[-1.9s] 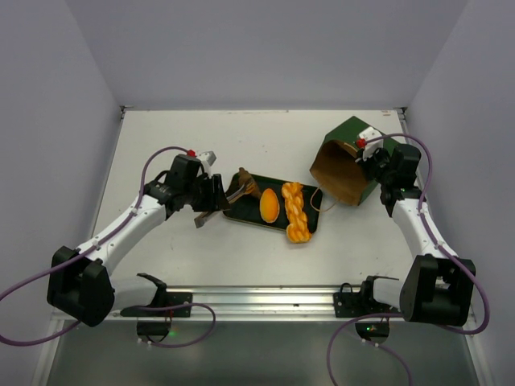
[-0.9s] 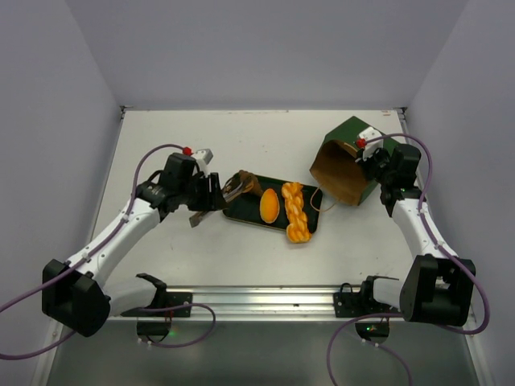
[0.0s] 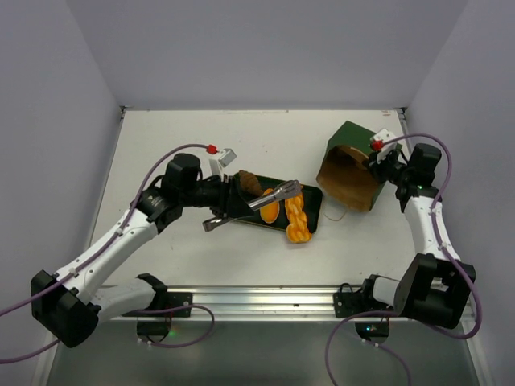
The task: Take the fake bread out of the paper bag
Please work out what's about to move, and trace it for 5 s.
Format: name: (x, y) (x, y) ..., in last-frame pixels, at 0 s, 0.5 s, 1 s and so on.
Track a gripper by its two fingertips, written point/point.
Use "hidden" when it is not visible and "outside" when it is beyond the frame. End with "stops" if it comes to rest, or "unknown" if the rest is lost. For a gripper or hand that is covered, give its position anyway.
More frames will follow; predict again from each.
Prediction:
green paper bag: (356, 165) (356, 168) (356, 168) (355, 164) (351, 157) (350, 153) (348, 146) (343, 138) stops
metal tongs: (253, 206) (279, 217) (303, 210) (316, 199) (317, 185) (296, 173) (291, 178) (279, 176) (270, 187) (267, 191) (265, 192)
robot's left gripper: (249, 210)/(254, 212) (275, 221)/(280, 224) (303, 210)/(309, 212) (318, 202)/(325, 203) (315, 189)/(321, 189) (292, 177)/(298, 178) (289, 182)/(294, 183) (275, 179)/(280, 181) (266, 192)/(271, 194) (265, 195)/(270, 196) (263, 196)/(268, 198)
robot's right gripper: (363, 161)/(364, 161) (363, 165)/(364, 164) (365, 164)/(365, 163) (362, 159)/(363, 159) (356, 152)/(357, 152) (354, 149)/(355, 149) (353, 137)/(354, 136) (329, 138)/(337, 135) (337, 133)/(356, 124) (369, 135)/(384, 140) (382, 136)/(390, 144)

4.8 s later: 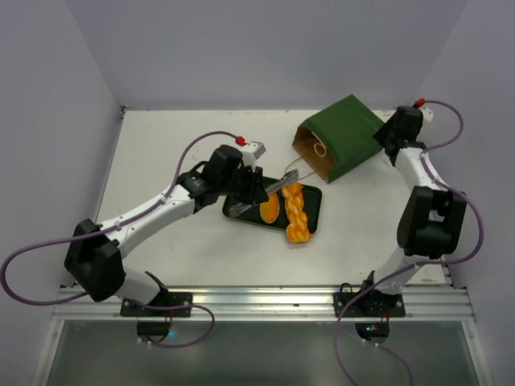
green paper bag: (340, 138) (340, 137) (341, 137) (341, 136) (341, 135) (343, 134) (346, 130) (342, 141) stops
metal tongs: (265, 192) (265, 192) (265, 192) (264, 194) (263, 199) (265, 199) (268, 201) (277, 191) (281, 181) (283, 181) (279, 178)
robot's left gripper: (263, 196)/(268, 198) (263, 196)/(268, 198) (263, 196)/(268, 198) (263, 196)/(268, 197) (261, 202)/(266, 204) (264, 203)/(268, 204) (266, 205)/(270, 206) (275, 196)/(279, 197) (281, 183)/(285, 184) (282, 185)/(286, 185) (275, 185)/(279, 186)
robot's right gripper: (380, 135)/(390, 142) (381, 136)/(388, 145) (383, 131)/(387, 141) (382, 131)/(382, 133) (381, 133)/(381, 133) (385, 125)/(385, 125) (387, 122)/(387, 122) (381, 129)/(385, 139) (376, 128)/(389, 141) (339, 154)/(360, 147) (335, 167)/(353, 150)

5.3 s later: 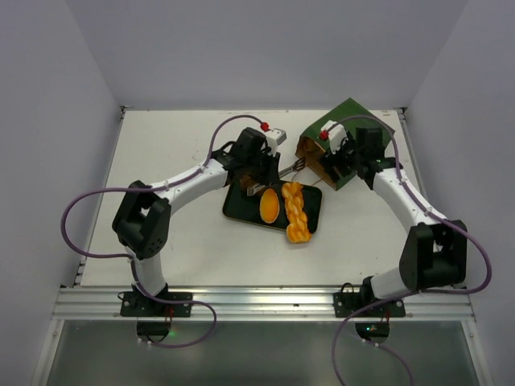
metal tongs: (277, 177) (278, 173) (280, 162) (281, 159) (276, 166) (275, 165) (278, 163) stops
bread slice: (312, 144) (311, 143) (307, 142) stops
robot's left gripper: (275, 179)/(279, 181) (277, 177)/(280, 178) (281, 161)/(284, 163) (278, 157)/(284, 160) (273, 168)/(279, 172) (269, 166)/(276, 170) (272, 164)/(280, 168) (272, 162)/(281, 165) (277, 163)/(280, 164) stops
robot's right gripper: (325, 170)/(341, 154) (332, 161)/(333, 161) (332, 155)/(332, 154) (331, 155)/(331, 155) (331, 155)/(332, 155) (332, 155)/(332, 155) (331, 155)/(331, 155) (331, 155)/(331, 155) (331, 156)/(331, 155) (331, 156)/(331, 156) (335, 152)/(336, 151)

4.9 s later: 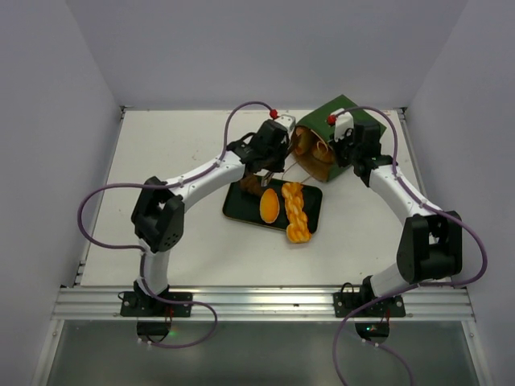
metal tongs: (282, 161) (276, 168) (268, 184) (261, 200) (258, 212) (262, 205) (265, 203) (267, 200) (269, 197) (269, 194) (268, 190)
bread slice: (303, 141) (305, 144) (308, 162) (309, 181) (301, 202) (306, 197) stops
robot's left gripper: (281, 164)/(283, 165) (276, 171)/(278, 172) (268, 182)/(271, 183) (259, 206)/(261, 207) (256, 216)/(259, 217) (261, 210)/(264, 210) (264, 206)/(267, 207) (266, 202)/(271, 204) (265, 200)/(272, 202) (266, 197)/(273, 199) (264, 195)/(272, 197)

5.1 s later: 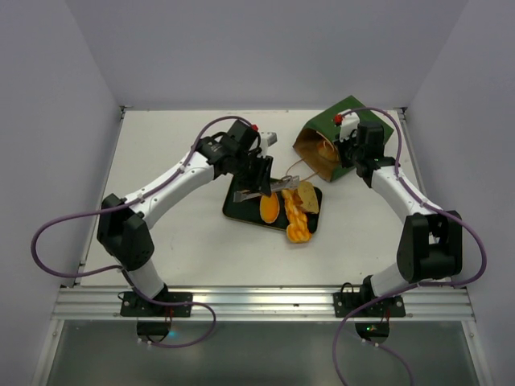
metal tongs: (267, 189) (280, 163) (292, 159) (296, 159) (299, 159) (299, 161) (298, 163) (298, 162) (299, 162) (296, 162) (285, 168)
robot's left gripper: (262, 192)/(270, 194) (276, 168)/(284, 168) (288, 167)/(294, 165) (291, 167)/(298, 164) (292, 166)/(300, 162) (293, 169)/(300, 164) (295, 171)/(302, 166) (298, 170)/(303, 165) (301, 168)/(302, 167) (298, 163)/(299, 163) (286, 176)/(286, 176)

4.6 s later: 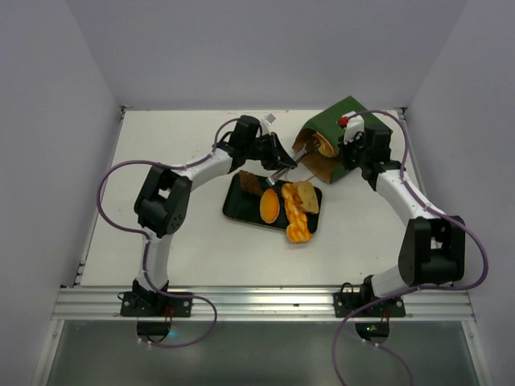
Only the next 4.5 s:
metal tongs: (294, 162) (282, 170) (264, 180) (232, 204) (208, 221) (204, 234) (205, 233) (205, 234) (203, 230) (215, 218)
ring-shaped golden bun: (326, 144) (319, 150) (307, 157) (276, 175) (247, 187) (239, 202) (239, 202) (240, 203) stops
robot's left gripper: (296, 166)/(296, 165) (283, 176)/(283, 176) (266, 187)/(266, 187) (233, 209)/(233, 209) (209, 227)/(209, 227) (206, 239)/(206, 239) (207, 237)/(208, 237) (204, 237)/(211, 237) (201, 234)/(211, 234) (202, 224)/(211, 224)

